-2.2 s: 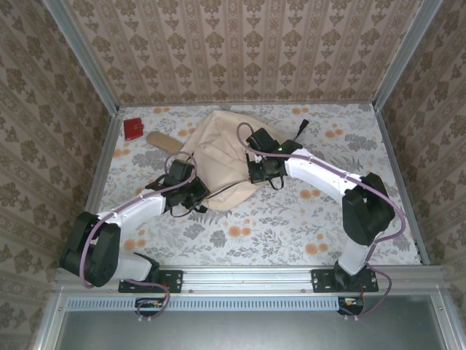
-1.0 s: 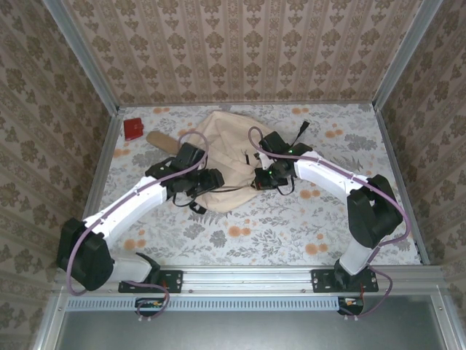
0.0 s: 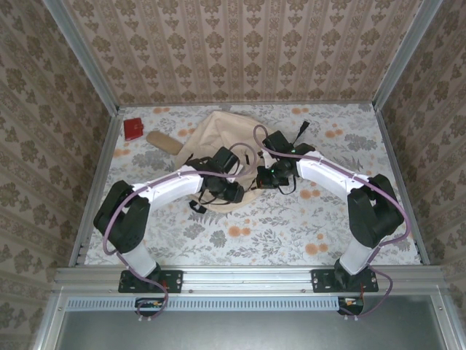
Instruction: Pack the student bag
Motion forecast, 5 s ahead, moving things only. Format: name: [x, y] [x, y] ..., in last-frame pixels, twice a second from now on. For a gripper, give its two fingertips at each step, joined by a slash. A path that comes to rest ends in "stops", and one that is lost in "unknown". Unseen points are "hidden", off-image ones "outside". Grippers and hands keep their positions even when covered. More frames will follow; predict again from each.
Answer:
beige backpack: [228, 160] [228, 160] [228, 160] [232, 160] [234, 161] [235, 161] [238, 162] [256, 179] [260, 183] stops
robot's left gripper: [231, 195]/[239, 197] [233, 200]/[237, 201] [232, 204]/[235, 205] [228, 196]/[241, 198] [196, 172]/[216, 169] [188, 178]/[209, 172] [188, 179]/[209, 173] [196, 179]/[216, 174] [247, 166]/[262, 163] [276, 168]/[284, 166] [275, 169]/[285, 167]
robot's right gripper: [260, 186]/[260, 186] [262, 185]/[262, 185] [267, 172]/[267, 172] [274, 170]/[275, 170] [268, 179]/[284, 187] [254, 187]/[265, 193] [263, 190]/[265, 191] [297, 204]/[302, 206] [300, 172]/[320, 182] stops

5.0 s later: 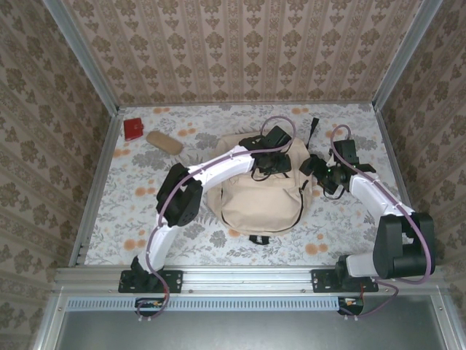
robot's left gripper: [275, 169]/[285, 167] [282, 170]/[287, 169] [285, 171]/[285, 171] [281, 168]/[281, 168] [281, 167]/[281, 167] [266, 165]/[266, 165] [229, 168]/[229, 168] [211, 170]/[213, 170] [172, 160]/[193, 152] [158, 154]/[179, 144] [158, 152]/[178, 142]
robot's right gripper: [303, 170]/[318, 183] [303, 173]/[317, 185] [302, 173]/[314, 183] [295, 173]/[301, 179] [289, 173]/[291, 175] [292, 174]/[293, 174] [295, 174]/[295, 175] [298, 177]/[298, 177] [291, 165]/[311, 175] [290, 164]/[311, 174] [287, 165]/[308, 175]

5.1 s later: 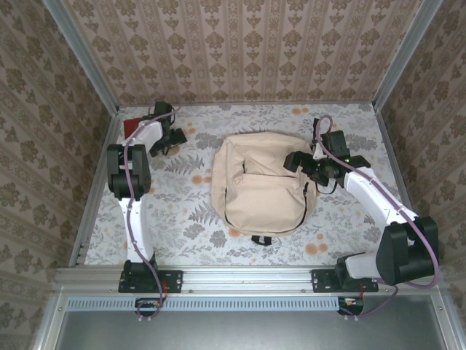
tan oblong case: [163, 142] [165, 148] [196, 158] [245, 168] [253, 173] [255, 174] [282, 167] [300, 174] stops
robot's left gripper: [158, 152]/[179, 143] [162, 152]/[174, 147] [188, 161]/[201, 158] [236, 175]/[248, 179] [245, 179]/[257, 184] [247, 178]/[261, 185] [237, 167]/[257, 173] [247, 166]/[258, 163] [252, 165]/[260, 161] [257, 164]/[261, 162] [257, 158]/[258, 158]
robot's right gripper: [287, 165]/[308, 175] [285, 167]/[306, 176] [280, 166]/[300, 177] [267, 163]/[281, 174] [263, 160]/[271, 168] [262, 159]/[265, 163] [291, 155]/[294, 159] [311, 164]/[315, 168] stops

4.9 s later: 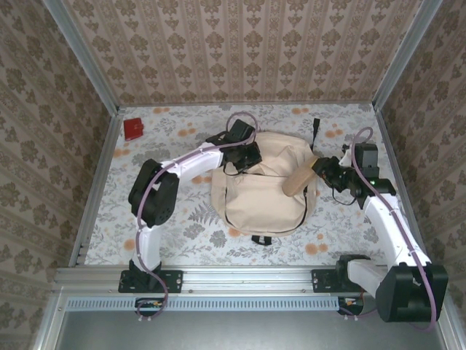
tan oblong case: [301, 176] [291, 176] [271, 180] [282, 175] [277, 171] [272, 166] [270, 166] [271, 169] [272, 172] [273, 174] [274, 175]
robot's left gripper: [258, 161]/[258, 161] [251, 154]/[251, 154] [251, 150]/[252, 150] [253, 151]/[253, 151] [249, 150]/[252, 148] [241, 158]/[247, 154] [247, 169]/[252, 167] [251, 174]/[256, 172] [253, 172]/[257, 170] [250, 166]/[255, 164] [241, 156]/[251, 152]
robot's right gripper: [313, 166]/[317, 171] [302, 167]/[305, 171] [282, 169]/[285, 174] [293, 168]/[295, 173] [297, 161]/[298, 167] [282, 162]/[284, 167] [274, 165]/[279, 174] [275, 175]/[283, 185] [283, 170]/[295, 181] [281, 176]/[286, 180] [285, 179]/[288, 184]

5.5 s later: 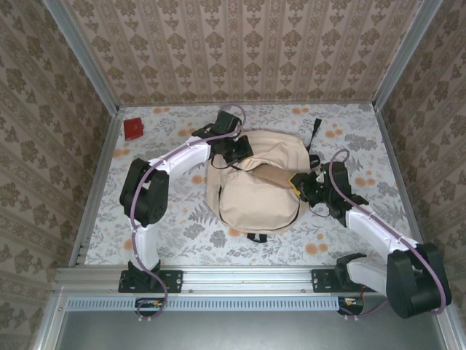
tan oblong case: [275, 176] [269, 173] [262, 170] [261, 170] [261, 167] [261, 163] hidden hidden hidden hidden hidden
red wallet: [133, 128] [133, 128] [133, 128] [133, 128] [133, 128] [133, 128] [133, 128] [133, 128] hidden [133, 128] [141, 135]
robot's left gripper: [250, 156]/[251, 156] [252, 153]/[252, 153] [251, 152]/[251, 152] [251, 153]/[251, 153] [249, 153]/[249, 153] [248, 154]/[248, 154] [247, 154]/[247, 154] [237, 156]/[247, 149] [163, 142]/[177, 130] [132, 134]/[142, 125] [130, 126]/[136, 119]
robot's right gripper: [290, 180]/[292, 185] [282, 179]/[284, 183] [265, 167]/[270, 176] [271, 180]/[275, 184] [262, 180]/[265, 182] [267, 169]/[269, 170] [266, 163]/[267, 163] [263, 157]/[273, 160] [270, 162]/[289, 169] [271, 164]/[289, 172] [272, 168]/[290, 177]

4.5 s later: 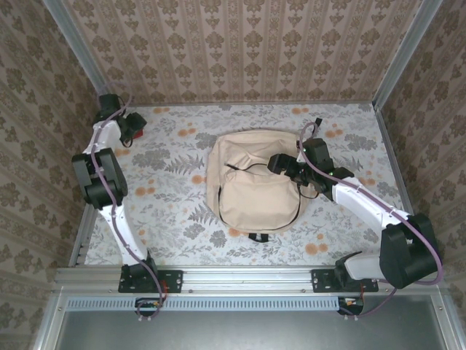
red wallet: [133, 128] [141, 135] [149, 142] [157, 149] [174, 166] [191, 182] [193, 184] [194, 187] [194, 190] stops
robot's left gripper: [132, 134]/[142, 125] [130, 126]/[136, 119] [137, 135]/[144, 127] [155, 152]/[164, 144] [186, 179]/[196, 173] [179, 172]/[195, 168] [177, 180]/[192, 177] [184, 193]/[195, 191] [181, 193]/[194, 190] [183, 192]/[193, 189] [187, 193]/[190, 192]
robot's right gripper: [271, 164]/[289, 172] [272, 168]/[290, 177] [275, 169]/[292, 179] [276, 170]/[293, 180] [280, 171]/[298, 182] [281, 173]/[298, 184] [279, 174]/[297, 185] stops

